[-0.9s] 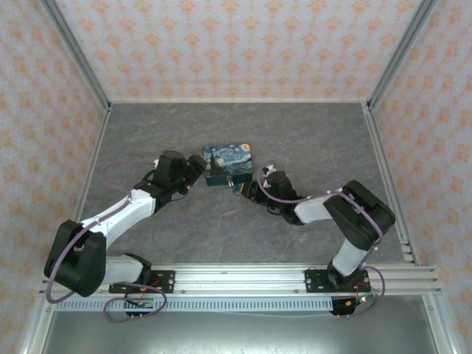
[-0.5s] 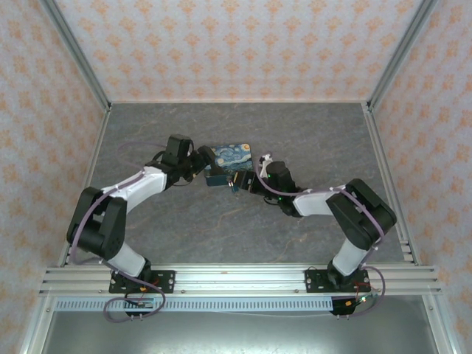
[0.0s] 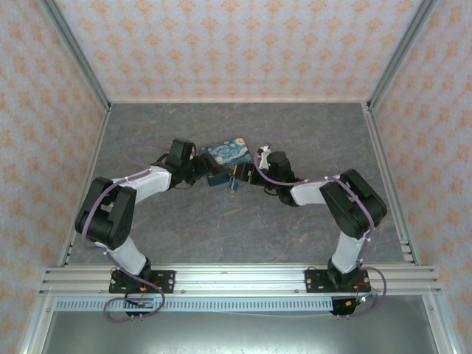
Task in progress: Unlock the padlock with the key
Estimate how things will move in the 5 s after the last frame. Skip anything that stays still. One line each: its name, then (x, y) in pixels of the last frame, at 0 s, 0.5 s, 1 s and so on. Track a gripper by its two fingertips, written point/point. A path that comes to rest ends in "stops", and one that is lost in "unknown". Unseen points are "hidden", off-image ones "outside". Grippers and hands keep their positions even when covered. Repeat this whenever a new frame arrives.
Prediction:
small blue padlock with key: (233, 185) (234, 185) (234, 185) (235, 185) (233, 186) (233, 185) (235, 182) (242, 178) (256, 183) (268, 207) (269, 219)
robot's left gripper: (201, 174)/(213, 164) (202, 180)/(214, 171) (201, 180)/(214, 171) (201, 180)/(213, 171) (201, 180)/(213, 171) (201, 181)/(213, 171) (199, 182)/(212, 172) (196, 184)/(210, 173) (177, 176)/(198, 162) (148, 171)/(171, 156) (138, 176)/(163, 160)
robot's right gripper: (235, 169)/(245, 171) (235, 167)/(245, 168) (237, 175)/(246, 176) (233, 177)/(239, 178) (233, 179)/(236, 179) (235, 180)/(236, 180) (238, 177)/(238, 177) (246, 173)/(246, 173) (259, 174)/(259, 174) (272, 201)/(272, 201) (271, 215)/(271, 215)

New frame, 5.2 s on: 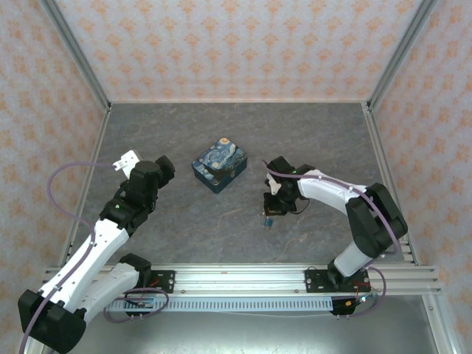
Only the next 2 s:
robot's left gripper: (137, 176)/(162, 160) (134, 173)/(160, 159) (130, 155)/(160, 147) (131, 163)/(161, 158) (134, 167)/(162, 163)
robot's right gripper: (268, 214)/(269, 214) (273, 194)/(282, 194) (302, 164)/(327, 165) (324, 164)/(351, 171) (322, 165)/(347, 172)

